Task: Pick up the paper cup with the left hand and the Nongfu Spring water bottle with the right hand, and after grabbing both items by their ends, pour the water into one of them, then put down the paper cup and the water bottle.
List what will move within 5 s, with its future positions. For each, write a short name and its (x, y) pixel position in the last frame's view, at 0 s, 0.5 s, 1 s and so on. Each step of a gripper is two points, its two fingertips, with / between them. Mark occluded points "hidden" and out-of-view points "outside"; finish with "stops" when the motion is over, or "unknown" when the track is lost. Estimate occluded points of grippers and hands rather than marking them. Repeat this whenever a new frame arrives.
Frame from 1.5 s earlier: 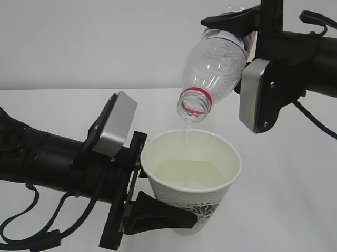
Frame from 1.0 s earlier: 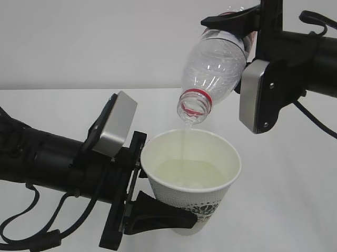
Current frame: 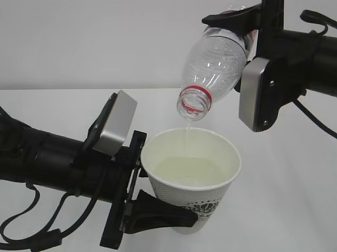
white paper cup: (191, 176) (191, 175) (191, 174) (191, 173) (191, 173) (191, 173) (191, 169) stops
robot's left gripper: (192, 178)/(192, 212) (192, 178)/(192, 212) (192, 176)/(193, 210) (192, 175)/(193, 208) (192, 175)/(193, 208) (192, 175)/(193, 208) (192, 173)/(193, 206) (191, 170)/(194, 201) stops

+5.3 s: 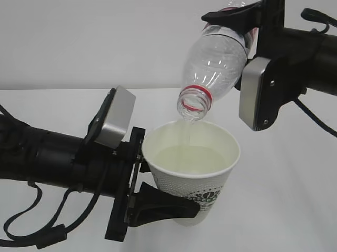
clear water bottle with red label: (217, 59) (218, 57) (218, 55) (219, 50) (222, 39) (225, 27) (228, 19) (230, 17) (231, 15) (233, 16) (234, 17)
robot's right gripper: (209, 56)/(209, 21) (208, 56)/(210, 20) (208, 56)/(211, 20) (206, 56)/(212, 19) (205, 57)/(213, 19) (205, 52)/(218, 16) (203, 51)/(220, 17) (202, 49)/(221, 19) (202, 47)/(221, 21) (202, 46)/(222, 22) (201, 44)/(222, 25)

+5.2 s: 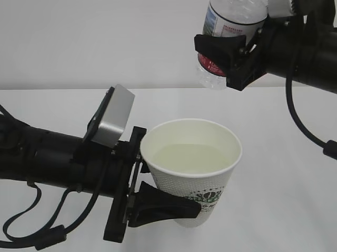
clear water bottle with red label: (235, 17) (236, 19) (239, 28) (241, 28) (245, 28) (255, 26) (270, 23) (288, 20) (304, 19) (320, 19) (331, 25)
robot's right gripper: (201, 44)/(222, 25) (202, 44)/(222, 26) (208, 56)/(229, 38) (210, 54)/(230, 37) (213, 52)/(235, 39) (219, 51)/(241, 39) (237, 47)/(260, 36) (256, 42)/(280, 33) (274, 40)/(298, 32) (291, 38)/(316, 32) (306, 41)/(331, 35)

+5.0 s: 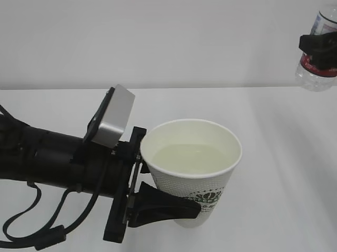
clear water bottle with red label: (332, 25) (323, 49) (323, 61) (326, 72) (327, 86) (324, 90) (321, 99) (318, 104) (317, 109) (318, 112) (318, 114)
robot's right gripper: (306, 42)/(330, 37) (294, 65)/(318, 60) (297, 76)/(321, 74) (299, 85)/(323, 82) (300, 101)/(324, 98) (298, 100)/(322, 96) (296, 108)/(320, 105) (294, 115)/(317, 112) (293, 121)/(316, 117) (293, 123)/(316, 119) (295, 120)/(325, 116)

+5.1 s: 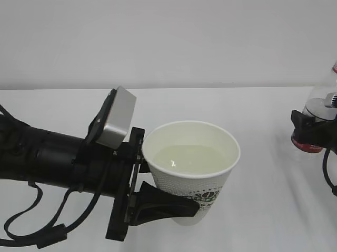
white paper cup: (191, 169) (191, 169) (191, 167) (191, 164) (190, 157) (188, 145) (181, 131) (162, 110) (142, 90) (118, 76) (99, 65)
robot's left gripper: (191, 171)/(194, 201) (191, 171)/(194, 201) (191, 170)/(194, 201) (192, 167)/(194, 196) (191, 161)/(196, 189) (189, 150)/(196, 175) (183, 140)/(193, 160) (169, 121)/(180, 138) (143, 98)/(156, 111) (119, 85)/(134, 96) (101, 74)/(118, 83)
robot's right gripper: (296, 118)/(327, 115) (300, 122)/(331, 120) (301, 137)/(333, 137) (311, 131)/outside (317, 135)/outside (320, 133)/outside stops

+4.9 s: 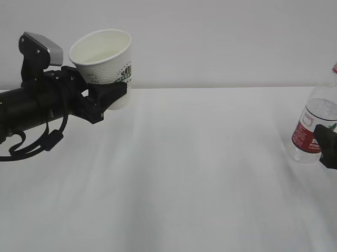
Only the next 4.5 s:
white paper cup: (105, 68) (82, 59) (60, 55) (39, 54) (27, 52) (30, 68) (34, 75) (38, 89) (42, 102) (43, 107)
robot's left gripper: (106, 76)/(122, 86) (82, 67)/(99, 75) (60, 63)/(79, 68) (37, 64)/(56, 66) (23, 62)/(43, 63) (27, 77)/(46, 77) (31, 83)/(50, 83) (36, 99)/(54, 98) (37, 115)/(55, 113) (37, 117)/(55, 115)

